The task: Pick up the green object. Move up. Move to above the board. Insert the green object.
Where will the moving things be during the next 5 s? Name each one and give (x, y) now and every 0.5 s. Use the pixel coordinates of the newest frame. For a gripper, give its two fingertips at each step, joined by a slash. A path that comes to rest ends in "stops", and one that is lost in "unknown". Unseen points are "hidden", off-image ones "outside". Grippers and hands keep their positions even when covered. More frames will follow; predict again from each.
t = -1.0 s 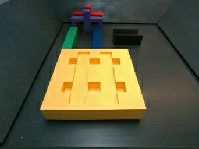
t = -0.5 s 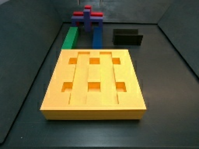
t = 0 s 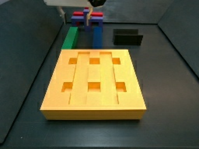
green rectangular bar: (71, 40) (71, 40) (71, 40) (71, 40) (68, 41) (68, 41) (69, 41) (68, 38) (66, 30) hidden hidden
white robot gripper: (65, 25)/(88, 26) (64, 31)/(85, 32) (60, 35)/(81, 36) (59, 38)/(78, 39) (65, 40)/(74, 40) (65, 40)/(74, 40) (65, 40)/(74, 40) (64, 37)/(74, 38) (61, 29)/(72, 30) outside outside

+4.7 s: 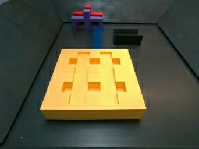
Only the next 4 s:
green rectangular bar: hidden hidden hidden hidden (86, 14) (88, 40) (82, 60) (81, 70) (80, 76)
white robot gripper: outside outside outside outside (75, 14)/(99, 15) (77, 39)/(98, 39) (73, 57)/(91, 57) (73, 66)/(90, 67) (72, 71)/(89, 71)

